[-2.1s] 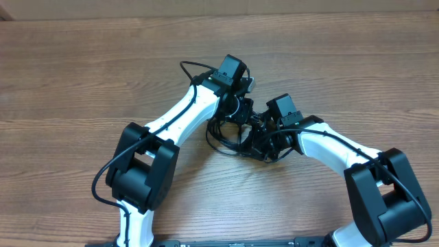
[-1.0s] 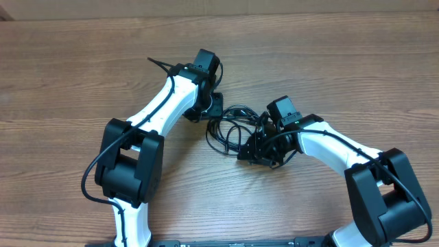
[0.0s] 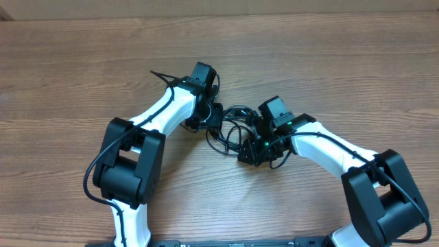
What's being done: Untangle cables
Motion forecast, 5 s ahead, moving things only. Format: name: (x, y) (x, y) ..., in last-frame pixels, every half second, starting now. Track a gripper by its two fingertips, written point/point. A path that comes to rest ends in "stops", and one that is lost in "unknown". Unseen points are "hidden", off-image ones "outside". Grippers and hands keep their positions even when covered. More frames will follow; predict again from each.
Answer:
robot's left gripper: (207, 125)/(220, 125) (208, 131)/(222, 131) (213, 126)/(220, 125) (215, 126)/(218, 126) (214, 126)/(219, 126) (213, 126)/(225, 125) (201, 131)/(220, 133) (205, 121)/(224, 123) (210, 115)/(228, 118) (210, 121)/(227, 125) (215, 124)/(215, 124)
robot's right gripper: (240, 160)/(250, 158) (238, 159)/(247, 155) (241, 158)/(246, 156) (235, 175)/(245, 172) (228, 162)/(236, 163) (238, 146)/(248, 148) (245, 151)/(258, 151) (245, 150)/(259, 151) (245, 149)/(259, 149) stops

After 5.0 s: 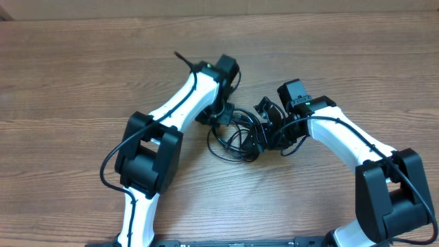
long coiled black cable: (237, 132) (237, 124) (237, 123) (238, 123) (238, 123) (239, 122) (239, 122) (238, 126) (234, 134) (234, 134) (240, 134)
short black cable: (235, 137) (233, 131) (233, 132) (234, 132) (235, 131) (241, 130) (240, 130) (243, 132) (241, 137) stops
robot's left gripper: (215, 124)/(215, 124) (216, 115)/(216, 115) (218, 113)/(218, 113) (218, 113)/(218, 113) (219, 112)/(219, 112) (218, 112)/(218, 112) (217, 111)/(217, 111) (215, 114)/(215, 114) (209, 129)/(209, 129) (209, 129)/(209, 129) (220, 127)/(220, 127)
robot's right gripper: (244, 149)/(258, 147) (239, 145)/(252, 143) (237, 154)/(244, 151) (233, 153)/(235, 152) (244, 136)/(244, 136) (266, 113)/(266, 113) (287, 92)/(286, 93) (284, 119)/(284, 122) (281, 136)/(283, 138) (265, 138)/(267, 139) (250, 139)/(252, 140)

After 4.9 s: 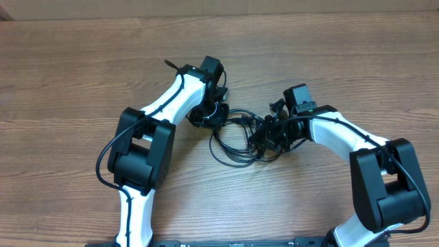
long coiled black cable: (239, 137) (245, 126) (250, 125) (249, 128) (239, 128) (232, 132) stops
short black cable: (244, 139) (244, 133) (249, 133) (252, 134) (246, 133) (240, 134) stops
robot's left gripper: (219, 128)/(219, 128) (226, 114)/(226, 114) (237, 120)/(237, 120) (235, 122)/(235, 122) (220, 118)/(221, 118) (203, 114)/(223, 117) (215, 122)/(220, 123) (199, 144)/(214, 143) (204, 144)/(211, 141) (204, 150)/(209, 147) (205, 150)/(207, 149)
robot's right gripper: (251, 141)/(253, 142) (246, 128)/(247, 129) (246, 118)/(253, 122) (267, 103)/(269, 109) (287, 126)/(298, 136) (293, 129)/(311, 141) (311, 135)/(313, 136) (307, 140)/(309, 142) (293, 139)/(297, 141) (288, 139)/(292, 141) (288, 139)/(292, 141)

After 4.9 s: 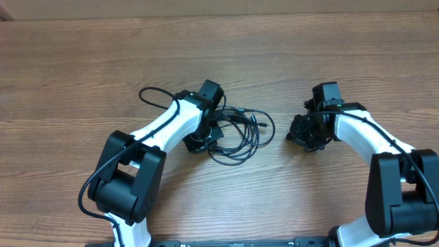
long coiled black cable: (230, 133) (230, 134) (225, 137) (216, 140) (209, 141) (209, 141) (208, 139) (210, 119) (218, 97) (210, 123) (209, 131)
short black cable: (239, 134) (233, 136) (223, 135) (212, 136) (206, 137) (208, 137) (209, 133) (211, 110) (220, 87) (214, 97) (214, 91)
robot's left gripper: (206, 148)/(208, 147) (194, 153)/(198, 152) (183, 156)/(190, 154) (159, 153)/(163, 152) (160, 153)/(170, 149) (175, 155)/(176, 155) (183, 137)/(183, 137) (204, 78)/(204, 78) (216, 59)/(217, 59) (219, 63)/(219, 64) (219, 50)/(219, 50)
robot's right gripper: (288, 139)/(292, 141) (288, 139)/(292, 141) (288, 139)/(292, 141) (288, 139)/(292, 141) (284, 138)/(289, 140) (283, 137)/(288, 140) (267, 132)/(274, 135) (260, 120)/(260, 120) (246, 104)/(246, 104) (234, 109)/(241, 115) (229, 120)/(246, 126)

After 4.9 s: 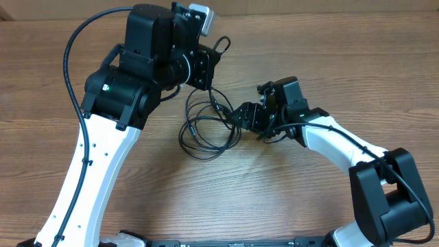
short black cable: (211, 99) (225, 55) (182, 48) (124, 76) (89, 93) hidden (104, 104) (114, 117) (120, 122) (125, 126) (125, 126)
robot's left gripper: (218, 56)/(218, 56) (216, 8)/(217, 8) outside outside outside outside (52, 73)/(52, 73) (89, 84)/(89, 83) (91, 114)/(114, 101) (92, 121)/(122, 106) (94, 116)/(118, 100)
robot's right gripper: (229, 120)/(245, 126) (233, 120)/(252, 127) (233, 119)/(253, 127) (234, 120)/(254, 127) (234, 118)/(258, 129) stops

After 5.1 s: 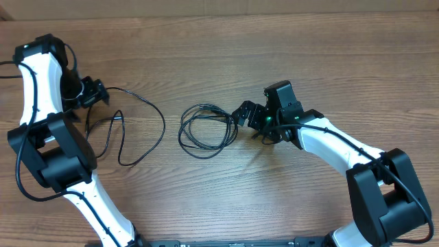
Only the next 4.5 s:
short black cable: (125, 126) (125, 126) (125, 124) (117, 112) (109, 106) (104, 106) (104, 106) (103, 105) (78, 106) (63, 106)
robot's left gripper: (84, 120)/(109, 104) (79, 134)/(106, 122) (88, 128)/(102, 122) (90, 124)/(91, 123) (65, 141)/(65, 141) (50, 133)/(56, 120) (92, 116)/(110, 97) (115, 109)/(115, 109) (63, 122)/(63, 122) (30, 135)/(37, 126)

